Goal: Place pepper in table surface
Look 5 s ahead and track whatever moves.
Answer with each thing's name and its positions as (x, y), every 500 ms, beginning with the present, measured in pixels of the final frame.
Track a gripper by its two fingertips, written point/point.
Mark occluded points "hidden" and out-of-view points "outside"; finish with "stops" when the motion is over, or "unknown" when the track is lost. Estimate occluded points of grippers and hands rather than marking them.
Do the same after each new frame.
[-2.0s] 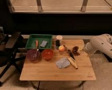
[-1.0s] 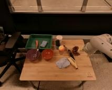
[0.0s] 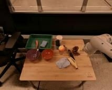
robot's right gripper: (79, 51)/(89, 55) (79, 50)/(89, 55) (73, 47)/(83, 51) (64, 46)/(74, 48) (63, 44)/(74, 46) (56, 38)/(66, 38) (47, 36)/(56, 35) (44, 36)/(54, 34) (43, 35)/(52, 33) (39, 34)/(47, 31) (39, 36)/(47, 33)

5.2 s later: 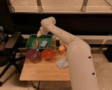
robot's right gripper: (39, 36)/(47, 33) (35, 36)/(43, 33) (34, 39)/(41, 35) (35, 41)/(43, 37) (35, 41)/(42, 38) (33, 41)/(40, 39) (34, 43)/(41, 40) (34, 43)/(41, 40) (35, 43)/(42, 41) (34, 45)/(41, 43) (36, 44)/(38, 44)

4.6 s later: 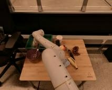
orange-red chili pepper: (37, 44) (37, 44) (37, 43) (38, 41) (38, 41) (38, 43) (38, 46) (38, 50) (37, 55) (34, 61) (35, 67)
robot's right gripper: (35, 45)/(41, 43) (37, 44)/(38, 44) (37, 41)/(37, 41) (39, 37)/(40, 37) (41, 42)/(41, 42) (41, 43)/(41, 43) (40, 45)/(41, 45) (40, 52)/(40, 52) (39, 52)/(40, 52) (36, 61)/(37, 60) (34, 69)/(39, 64)

